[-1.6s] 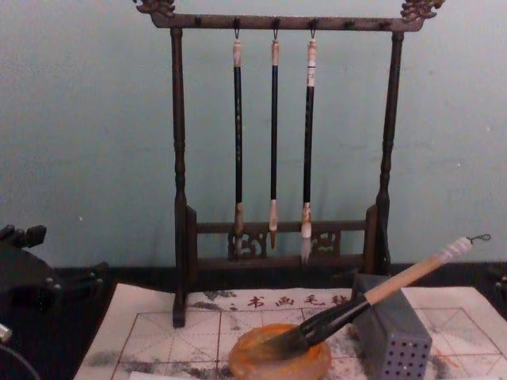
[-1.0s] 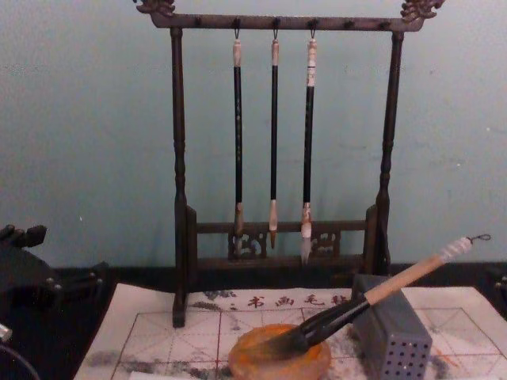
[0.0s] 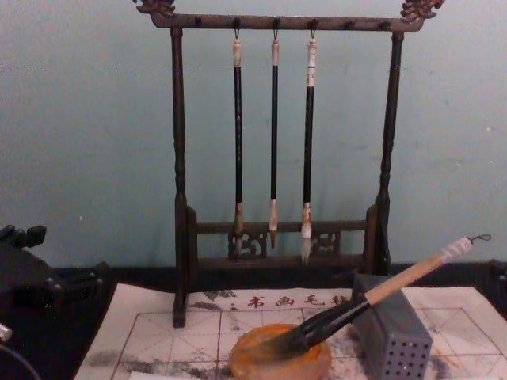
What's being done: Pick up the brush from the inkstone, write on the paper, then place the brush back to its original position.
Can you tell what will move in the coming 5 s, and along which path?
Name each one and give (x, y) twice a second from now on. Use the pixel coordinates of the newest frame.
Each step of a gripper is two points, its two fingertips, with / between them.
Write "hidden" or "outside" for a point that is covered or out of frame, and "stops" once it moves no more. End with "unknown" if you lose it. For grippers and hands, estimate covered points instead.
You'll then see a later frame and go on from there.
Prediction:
right gripper: outside outside outside (449, 247)/(492, 300) (432, 238)/(477, 292) (417, 234)/(460, 290) (410, 233)/(450, 290) (405, 232)/(443, 291) (408, 234)/(445, 293) stops

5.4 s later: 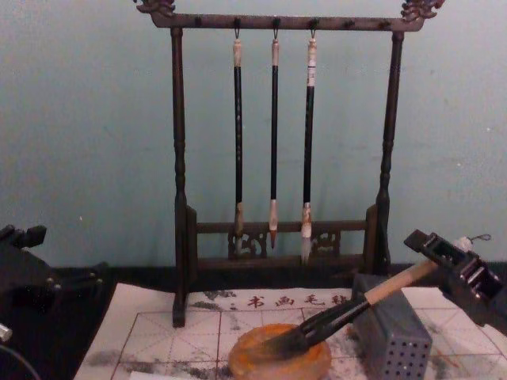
large calligraphy brush with wooden handle: (356, 306) (356, 305) (356, 304) (357, 300) (361, 283) (371, 277) (383, 287) (400, 306) (416, 311) (421, 309) (426, 309)
right gripper: (410, 239)/(442, 288) (416, 249)/(433, 273) (418, 252)/(432, 271) (420, 248)/(433, 267) (426, 228)/(439, 248) (440, 215)/(454, 235) (452, 214)/(465, 235) (463, 223)/(477, 244) (474, 221)/(488, 240) (471, 214)/(485, 231) (471, 211)/(484, 226)

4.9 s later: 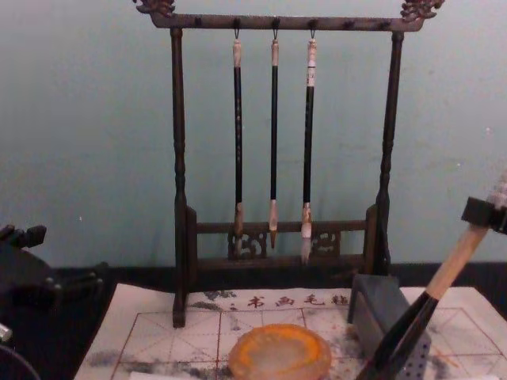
large calligraphy brush with wooden handle: (424, 307) (432, 315) (435, 323) (440, 325) (450, 324) (456, 316) (455, 298) (439, 281) (409, 256) (389, 256) (371, 266)
right gripper: (470, 210)/(483, 226) (475, 214)/(489, 229) (472, 224)/(486, 238) (475, 229)/(489, 243) (486, 227)/(499, 242) (494, 218)/(505, 233) (499, 198)/(505, 215) (491, 184)/(502, 202) (469, 171)/(482, 190) (445, 183)/(458, 201) (423, 199)/(437, 216)

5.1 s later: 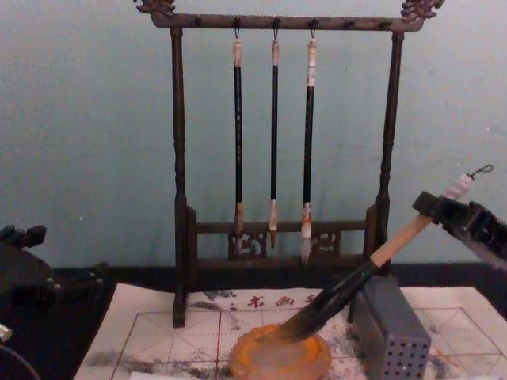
large calligraphy brush with wooden handle: (368, 268) (362, 280) (360, 289) (359, 296) (359, 303) stops
right gripper: (418, 202)/(433, 219) (412, 217)/(427, 234) (413, 229)/(428, 246) (416, 239)/(431, 257) (419, 250)/(433, 268) (419, 251)/(433, 269) (414, 247)/(438, 275) (408, 241)/(448, 284) (408, 237)/(452, 287) (418, 247)/(466, 298) (438, 268)/(485, 317)

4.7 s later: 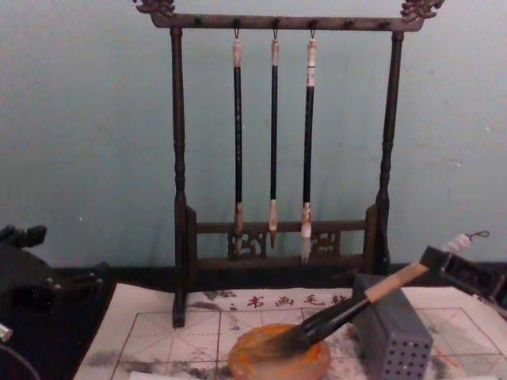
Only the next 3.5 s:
right gripper: (425, 256)/(474, 305) (446, 276)/(493, 325) (455, 289)/(504, 336) stops

